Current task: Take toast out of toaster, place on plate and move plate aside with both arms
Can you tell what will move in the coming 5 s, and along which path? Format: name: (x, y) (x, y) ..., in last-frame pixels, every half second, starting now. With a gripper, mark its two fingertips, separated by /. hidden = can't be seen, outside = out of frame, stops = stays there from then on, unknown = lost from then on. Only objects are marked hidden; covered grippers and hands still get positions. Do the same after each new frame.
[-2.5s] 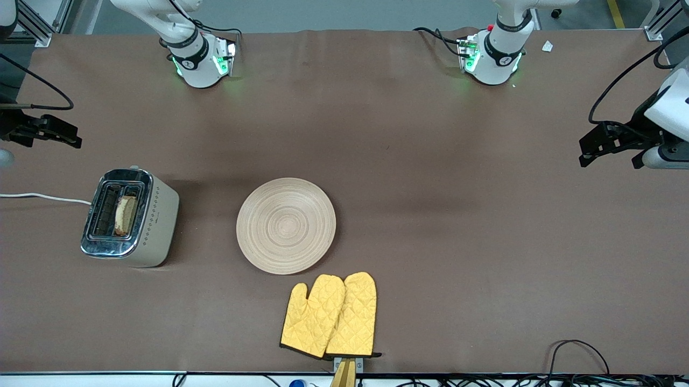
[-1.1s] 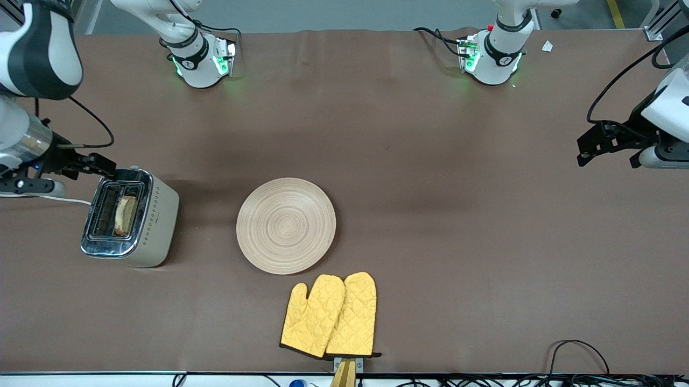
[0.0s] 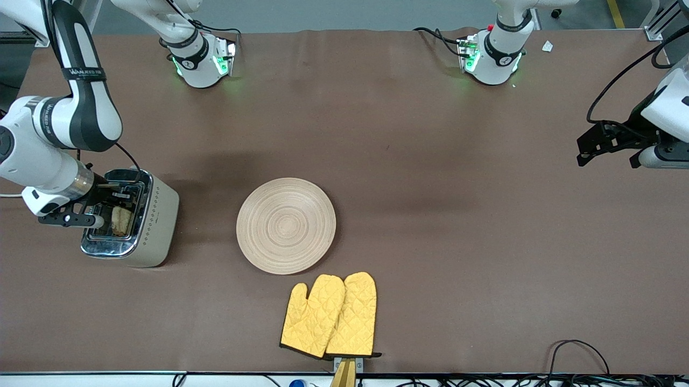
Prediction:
slice of toast: (123, 216) (120, 215) (166, 214) (213, 213) (252, 214) (271, 220) (273, 223) (266, 223) stops
robot's left gripper: (581, 163)/(629, 164) (581, 163)/(629, 164) (580, 163)/(628, 164) (580, 163)/(628, 164) (580, 162)/(628, 164) (577, 161)/(624, 163) (570, 158)/(616, 160) (535, 158)/(573, 163) (496, 183)/(528, 187) (443, 202)/(468, 203) (363, 222)/(384, 219)
robot's right gripper: (120, 206)/(131, 207) (115, 204)/(120, 204) (87, 177)/(92, 177) (173, 199)/(177, 199) (255, 202)/(259, 201) (276, 209)/(279, 209) (260, 216)/(262, 216) (242, 214)/(253, 215) (218, 212)/(242, 214) (149, 202)/(180, 202) (67, 175)/(106, 176)

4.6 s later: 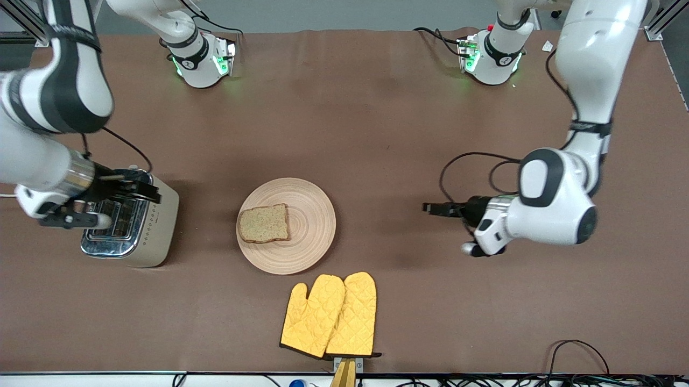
slice of toast: (264, 224) (264, 224) (264, 224) (262, 224) (290, 220) (324, 215) (396, 214) (453, 216) (462, 217) stops
round wooden plate: (286, 226) (286, 226) (286, 226) (284, 226) (312, 223) (347, 219) (421, 218) (478, 220) (486, 221) stops
robot's left gripper: (424, 207)/(446, 207) (350, 222)/(370, 220) (323, 224)/(343, 222) (316, 221)/(327, 221) (322, 227)/(325, 227) (364, 223)/(367, 224) (471, 223)/(473, 224) (521, 222)/(522, 223) (528, 226)/(529, 228) (571, 225)/(584, 237) (560, 224)/(588, 243)
robot's right gripper: (125, 199)/(158, 199) (53, 168)/(93, 171) (32, 154)/(73, 158) stops

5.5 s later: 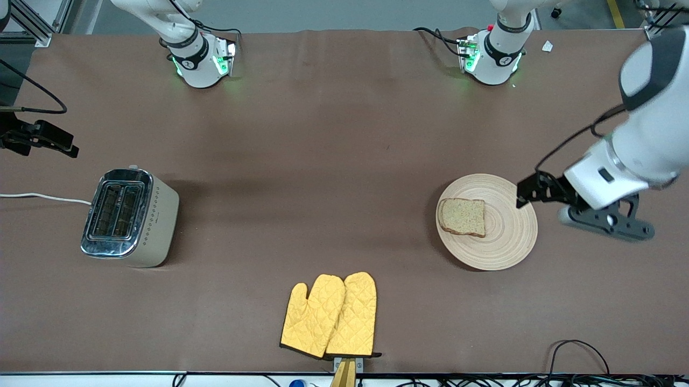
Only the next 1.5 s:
robot's left gripper: (519, 204)/(562, 215) (537, 163)/(586, 165) (568, 164)/(617, 165) (585, 146)/(635, 148)

